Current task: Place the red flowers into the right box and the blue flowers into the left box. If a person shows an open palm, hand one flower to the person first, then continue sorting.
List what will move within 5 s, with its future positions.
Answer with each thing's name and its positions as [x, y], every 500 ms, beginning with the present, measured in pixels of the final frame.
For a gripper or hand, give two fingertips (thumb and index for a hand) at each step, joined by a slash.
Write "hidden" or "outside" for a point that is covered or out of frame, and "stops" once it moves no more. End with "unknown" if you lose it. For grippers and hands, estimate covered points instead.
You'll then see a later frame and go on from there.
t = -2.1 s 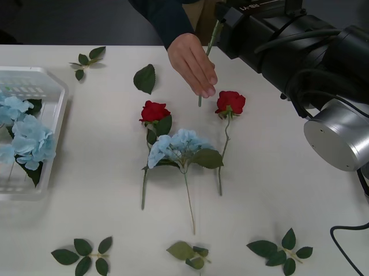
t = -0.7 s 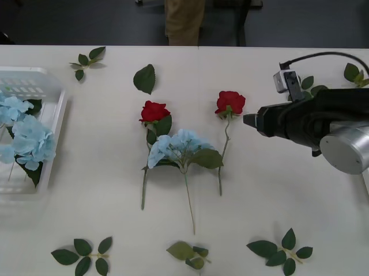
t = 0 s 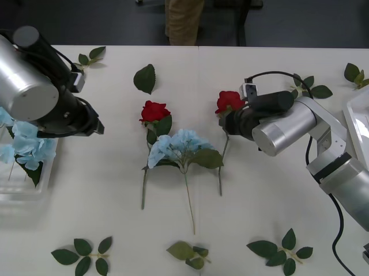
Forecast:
red rose with bare stem: [229, 137] [230, 137] [260, 129] [302, 117] hidden hidden hidden [366, 133] stops
red rose with leafy stem: [153, 147] [153, 147] [154, 147] [155, 148] [154, 147] [151, 147] [144, 145] [126, 128] [165, 81] [204, 35] [216, 27]
left gripper: [102, 132]/[86, 132] [143, 140]/[125, 143] [153, 140]/[137, 145] [157, 142]/[141, 146] [156, 144]/[144, 146] [149, 145]/[144, 145] [142, 144]/[139, 145] [126, 133]/[122, 134] [168, 87]/[166, 89] [210, 40]/[210, 44] [223, 33]/[224, 37]
right gripper: [219, 123]/[236, 122] [227, 132]/[237, 130] [264, 119]/[268, 118] [308, 105]/[312, 102] outside outside outside outside outside [249, 103]/[252, 101] [240, 98]/[243, 95]

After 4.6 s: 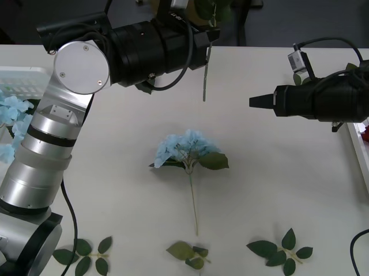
red rose with leafy stem: [212, 26] [217, 28] [223, 30] [222, 33] [225, 35] [227, 36] [307, 51] [351, 74] [366, 112] [362, 114] [346, 78]
left gripper: [218, 31]/[219, 35] [224, 34]/[225, 38] [229, 36]/[231, 41] [229, 40]/[229, 44] [221, 38]/[232, 48] [205, 42]/[236, 62] [155, 124]/[158, 131] [133, 145]/[127, 142] [161, 164]/[139, 164] [184, 174]/[157, 176] [198, 183]/[170, 185]
right gripper: [249, 103]/[252, 101] [238, 97]/[241, 94] [227, 91]/[230, 88] [206, 79]/[210, 75] [206, 78]/[209, 74] [211, 79]/[213, 75] [306, 97]/[307, 93] outside outside outside [337, 117]/[339, 113]
human hand: outside outside outside outside outside outside outside outside [299, 0]/[291, 17] [277, 45]/[260, 65] [259, 80]/[236, 102]

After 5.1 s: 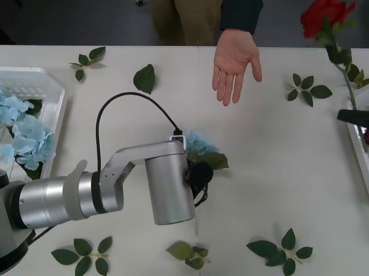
red rose with leafy stem: [340, 62] [326, 14] [232, 6] [232, 6] [232, 6] [228, 6] hidden hidden hidden hidden hidden
blue hydrangea: [190, 172] [190, 172] [190, 172] [190, 172] [190, 172] [190, 172] [190, 172] [188, 172] [161, 170] [94, 131] [48, 87]
left gripper: [199, 185]/[171, 187] [199, 195]/[172, 195] [202, 194]/[177, 194] [199, 194]/[182, 194] [196, 194]/[186, 194] [194, 194]/[190, 194] [194, 194]/[190, 194] [192, 194]/[188, 194] [163, 189]/[159, 189] [93, 145]/[88, 145] [38, 107]/[33, 107]
right gripper: [337, 117]/[339, 113] [298, 48]/[302, 42] [214, 23]/[218, 18] [211, 21]/[215, 15] [209, 18]/[213, 13] [204, 16]/[210, 9] [220, 37]/[227, 30] [277, 87]/[293, 77] [289, 104]/[293, 84] [268, 121]/[271, 96] [249, 121]/[256, 96]
human hand: [259, 81]/[235, 102] [253, 83]/[228, 103] [249, 79]/[226, 102] outside outside outside outside outside outside outside outside

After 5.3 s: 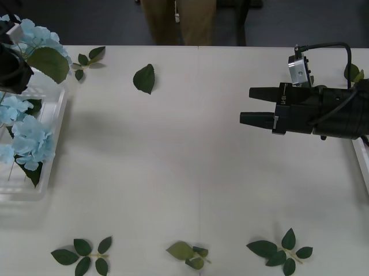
blue hydrangea: [24, 62] [11, 62] [66, 37] [140, 6] [179, 4] [195, 3] [199, 4] [209, 7] hidden hidden hidden
left gripper: [8, 86]/[3, 86] outside outside [152, 11]/[153, 16] [182, 0]/[185, 2] [208, 0]/[213, 3] [205, 0]/[217, 4] [194, 0]/[232, 9] [194, 0]/[230, 9] [165, 52]/[194, 69] [121, 76]/[134, 101]
human hand: outside [216, 75]/[193, 99] [222, 74]/[199, 98] [228, 72]/[207, 95] [224, 58]/[210, 85] [197, 46]/[191, 60] [195, 45]/[188, 59] [194, 45]/[187, 60] outside outside outside

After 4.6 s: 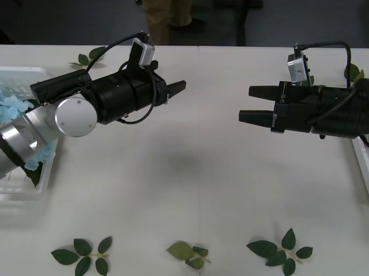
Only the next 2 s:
left gripper: [158, 64]/[186, 85] [112, 79]/[121, 105] [96, 103]/[92, 132] [118, 125]/[115, 154] [126, 126]/[128, 155]

